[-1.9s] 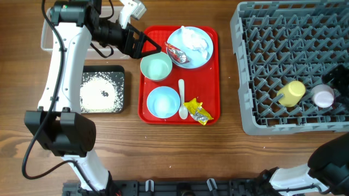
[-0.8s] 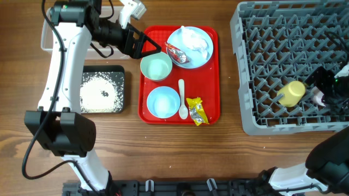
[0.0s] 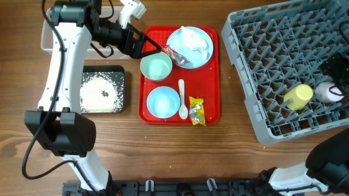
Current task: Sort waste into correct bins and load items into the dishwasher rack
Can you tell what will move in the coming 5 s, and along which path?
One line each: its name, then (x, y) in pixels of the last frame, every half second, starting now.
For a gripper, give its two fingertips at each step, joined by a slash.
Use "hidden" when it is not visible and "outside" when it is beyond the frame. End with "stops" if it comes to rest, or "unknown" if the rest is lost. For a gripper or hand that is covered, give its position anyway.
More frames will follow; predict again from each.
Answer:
grey dishwasher rack: (293, 69) (293, 69) (293, 69) (293, 69) (294, 71) (295, 76) (295, 81) (296, 75) stops
yellow cup: (298, 97) (298, 97) (298, 97) (298, 97) (296, 99) (291, 103) (287, 107) (289, 102) stops
pale pink cup: (329, 92) (327, 91) (327, 91) (327, 91) (327, 91) hidden hidden (321, 103) stops
robot's left gripper: (147, 39)/(160, 49) (147, 39)/(160, 49) (147, 39)/(160, 49) (147, 39)/(160, 49) (147, 39)/(160, 49) (147, 39)/(160, 49) (147, 39)/(160, 49) (147, 39)/(160, 49) (147, 39)/(160, 49) (147, 37)/(160, 48) (200, 91)/(213, 110)
robot's right gripper: (325, 66)/(345, 88) (326, 62)/(346, 83) (275, 65)/(301, 77) (238, 66)/(262, 68) (244, 63)/(245, 63) (245, 62)/(246, 62) (244, 61)/(246, 60) (245, 56)/(247, 56) (238, 37)/(267, 32) (227, 48)/(253, 47) (308, 46)/(333, 64)

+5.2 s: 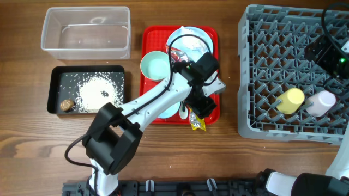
yellow wrapper: (197, 117) (191, 82) (90, 46) (88, 45) (88, 45) (88, 45) (89, 45) (88, 45) (87, 45) stops
red and silver wrapper: (178, 54) hidden (178, 54) (179, 57) (177, 58) (137, 28) (145, 49) (140, 52) (137, 54) (129, 52) (90, 30)
mint green bowl: (156, 66) (156, 66) (156, 66) (156, 66) (156, 66) (156, 66) (156, 65) (156, 60) stops
robot's left gripper: (197, 102)/(209, 115) (192, 69)/(192, 69) (87, 22)/(111, 21) (174, 41)/(191, 51) (182, 49)/(182, 49) (119, 13)/(119, 13) (137, 23)/(155, 27) (142, 43)/(158, 48) (137, 39)/(149, 41) (140, 42)/(141, 42) outside

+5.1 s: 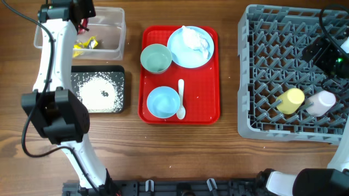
red and silver wrapper: (82, 26) (86, 36) (88, 36) (90, 36) hidden (93, 27) (93, 27) (93, 27) (93, 27) hidden (93, 27)
crumpled white napkin: (195, 41) hidden hidden hidden (105, 33) (102, 46) (102, 46) (102, 46) (102, 46) hidden hidden
light blue plate: (190, 47) (190, 47) (190, 47) (190, 47) (190, 47) (190, 47) (191, 47) (183, 47) (179, 40) (182, 21) (206, 32)
mint green bowl: (156, 58) (156, 58) (156, 58) (156, 58) (156, 58) (156, 58) (156, 58) (156, 68) (155, 75) stops
robot's left gripper: (82, 5)/(85, 5) (187, 15)/(209, 30) (191, 42)/(200, 48) (186, 9)/(186, 9) (82, 31)/(105, 30) (146, 45)/(160, 48) (151, 55)/(162, 57) (191, 58)/(199, 66) (198, 60)/(198, 60) (190, 11)/(190, 11) (205, 23)/(205, 23)
robot's right gripper: (304, 50)/(329, 68) (303, 50)/(328, 67) (302, 51)/(327, 69) (302, 52)/(327, 69) (302, 51)/(327, 69) (302, 52)/(327, 69) (302, 51)/(326, 68) (302, 51)/(326, 68) (301, 51)/(326, 68) (282, 43)/(304, 54) (266, 32)/(281, 34)

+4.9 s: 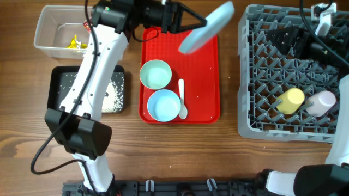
light blue plate: (207, 28) (203, 42) (200, 56) (198, 64) (198, 74) (194, 85) (194, 85) (195, 83) (203, 64) (212, 44) (253, 30)
light blue bowl: (164, 105) (164, 105) (164, 105) (164, 105) (164, 105) (157, 105) (157, 105) (155, 108) (140, 131) (125, 153) (121, 160)
mint green bowl: (155, 75) (155, 75) (155, 75) (155, 75) (155, 75) (155, 75) (155, 75) (155, 74) (155, 69) (155, 64) (155, 63)
white plastic spoon: (183, 100) (183, 100) (183, 100) (183, 100) (183, 100) (179, 102) (179, 102) (179, 102) stops
robot's left gripper: (205, 23)/(205, 23) (209, 37)/(209, 37) (216, 56)/(216, 56) (211, 56)/(211, 56) (211, 51)/(211, 51) (204, 43)/(205, 44) (136, 28)/(163, 32) (130, 27)/(157, 31) (130, 25)/(157, 29) (130, 22)/(158, 26) (133, 26)/(159, 30)
robot's right gripper: (267, 34)/(284, 37) (254, 33)/(265, 32) (222, 37)/(233, 42) (216, 46)/(223, 50) (214, 46)/(222, 51) (212, 52)/(222, 57) (200, 100)/(216, 102) (205, 103)/(210, 104) (212, 88)/(212, 88) (225, 63)/(225, 63) (303, 44)/(304, 44)

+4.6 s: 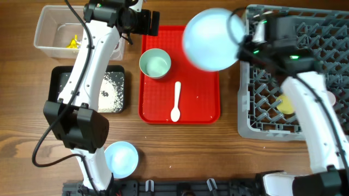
light blue plate: (214, 39) (268, 27) (309, 20) (293, 27) (276, 26) stops
light blue bowl: (121, 160) (121, 160) (121, 160) (121, 160) (121, 160) (121, 160) (121, 160) (141, 130) (162, 100) stops
white plastic spoon: (176, 103) (176, 103) (176, 103) (176, 103) (176, 103) (176, 103) (176, 103) (179, 103) (182, 103) (185, 103) (185, 103)
robot's left gripper: (130, 22)/(158, 26) (132, 30)/(159, 34) (133, 30)/(159, 34) (133, 30)/(159, 33) (132, 31)/(159, 34) (119, 86)/(148, 84) (134, 153)/(144, 148) (158, 108)/(158, 108) (164, 90)/(186, 90) (80, 74)/(110, 57) (95, 82)/(119, 67)
robot's right gripper: (247, 45)/(247, 45) (321, 37)/(321, 37) (338, 26)/(338, 26) (321, 21)/(323, 20) (306, 16)/(341, 20) (276, 31)/(310, 35) (269, 35)/(301, 38) (268, 37)/(299, 40) (257, 39)/(284, 40) (181, 71)/(197, 67) (167, 93)/(180, 87)

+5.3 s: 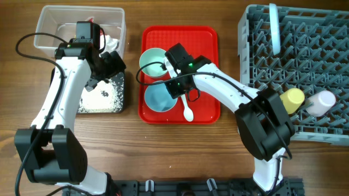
light blue plate: (274, 28) (274, 28) hidden hidden hidden hidden (292, 29) stops
light blue bowl: (161, 96) (214, 39) (245, 31) (263, 26) hidden hidden hidden hidden (284, 20) (284, 21) (276, 26)
robot's right gripper: (174, 90)/(174, 90) (233, 36)/(233, 36) (277, 27)/(277, 27) (279, 27)/(280, 27) (327, 1)/(327, 1) outside outside outside outside (288, 14)/(289, 14) (279, 16)/(280, 16)

